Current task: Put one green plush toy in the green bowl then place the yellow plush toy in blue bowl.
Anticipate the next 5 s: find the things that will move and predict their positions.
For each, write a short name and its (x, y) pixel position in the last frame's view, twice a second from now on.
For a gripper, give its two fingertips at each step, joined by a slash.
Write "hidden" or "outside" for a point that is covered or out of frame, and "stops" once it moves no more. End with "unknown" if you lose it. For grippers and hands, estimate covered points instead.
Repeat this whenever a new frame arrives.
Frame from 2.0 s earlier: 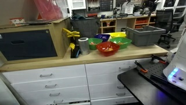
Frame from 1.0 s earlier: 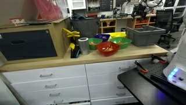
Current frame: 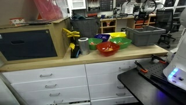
green plush toy: hidden hidden hidden hidden hidden hidden hidden hidden hidden (134, 23) (128, 21)
gripper: (143, 24)/(136, 24) (147, 26)/(139, 27) (146, 31)/(139, 32) (144, 33)/(136, 34) (143, 35)/(136, 36) (142, 37)/(136, 38) (140, 38)/(138, 38) (138, 36)/(138, 36) (137, 30)/(137, 30) (136, 24)/(135, 24) (129, 20)/(128, 20)

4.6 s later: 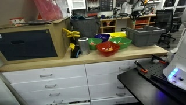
green plush toy: (134, 23) (127, 22) (120, 22) (115, 23) (118, 24) (122, 28) (124, 32) (126, 36) (125, 39) (125, 43) (125, 43)
gripper: (135, 23)/(134, 23) (127, 20)/(126, 20) (120, 22)/(119, 21) (116, 24)/(115, 24) (118, 25)/(117, 25) (123, 29)/(122, 29) (124, 33)/(124, 33) (126, 37)/(125, 37) (126, 39)/(124, 39) (128, 35)/(122, 35) (127, 26)/(120, 25)

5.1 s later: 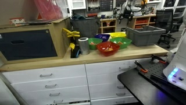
gripper: (127, 25)/(120, 24) (130, 17)/(123, 17) (133, 12)/(126, 13) (135, 10)/(128, 10) outside (149, 1)/(140, 1) (147, 11)/(139, 12) (143, 21)/(135, 21) (141, 25)/(134, 25) (141, 29)/(134, 29) (141, 32)/(134, 32)

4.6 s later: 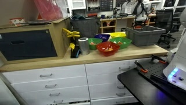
yellow plush toy: hidden hidden hidden hidden hidden hidden (134, 27) (129, 23) (123, 24) (117, 26) (114, 28)
gripper: (141, 29)/(134, 30) (141, 32)/(134, 32) (140, 34)/(133, 35) (138, 37)/(134, 37) (136, 37)/(135, 37) (136, 34)/(135, 34) (135, 27)/(134, 27) (130, 22)/(129, 22) (124, 24)/(123, 24) (117, 27)/(116, 26) (114, 29)/(113, 28)

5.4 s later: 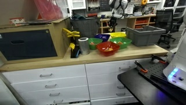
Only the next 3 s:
yellow plush toy: (111, 29) (108, 31) (106, 34) (107, 37) stops
gripper: (111, 30)/(110, 30) (108, 31)/(107, 31) (108, 31)/(104, 30) (112, 27)/(106, 25) (118, 21)/(111, 20) (126, 12)/(119, 11) (133, 6)/(125, 7)

